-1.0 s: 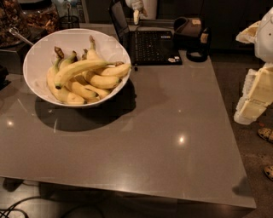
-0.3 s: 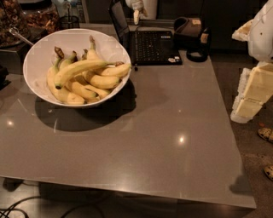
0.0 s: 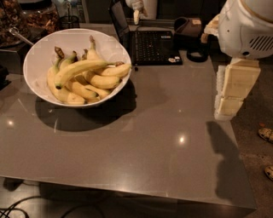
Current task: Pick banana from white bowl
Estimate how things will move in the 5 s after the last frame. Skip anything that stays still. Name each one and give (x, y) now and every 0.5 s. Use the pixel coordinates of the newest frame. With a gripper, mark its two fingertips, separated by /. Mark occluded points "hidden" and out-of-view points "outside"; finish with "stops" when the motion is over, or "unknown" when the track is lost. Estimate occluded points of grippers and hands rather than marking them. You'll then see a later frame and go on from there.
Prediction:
robot gripper: (222, 118)/(205, 31) (190, 114)/(156, 29) (174, 102)/(136, 19) (161, 89)/(125, 11) (145, 80)/(110, 10) (130, 70)/(96, 10) (116, 65)/(88, 18) (105, 64)/(84, 30) (100, 66)/(84, 41) (98, 69)/(85, 48) (97, 72)/(84, 53)

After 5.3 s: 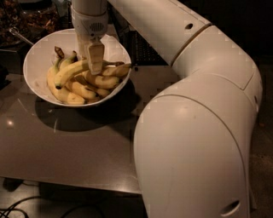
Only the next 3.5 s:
yellow banana: (84, 67) (84, 67) (86, 68) (87, 68) (88, 67) (89, 69) (86, 77) (84, 83)
robot gripper: (96, 74)/(84, 56) (95, 78)/(85, 62) (94, 77)/(87, 64) (94, 73)/(88, 65) (96, 73)/(90, 64) (98, 76)/(94, 67) (98, 86)/(95, 75) (99, 92)/(96, 81)

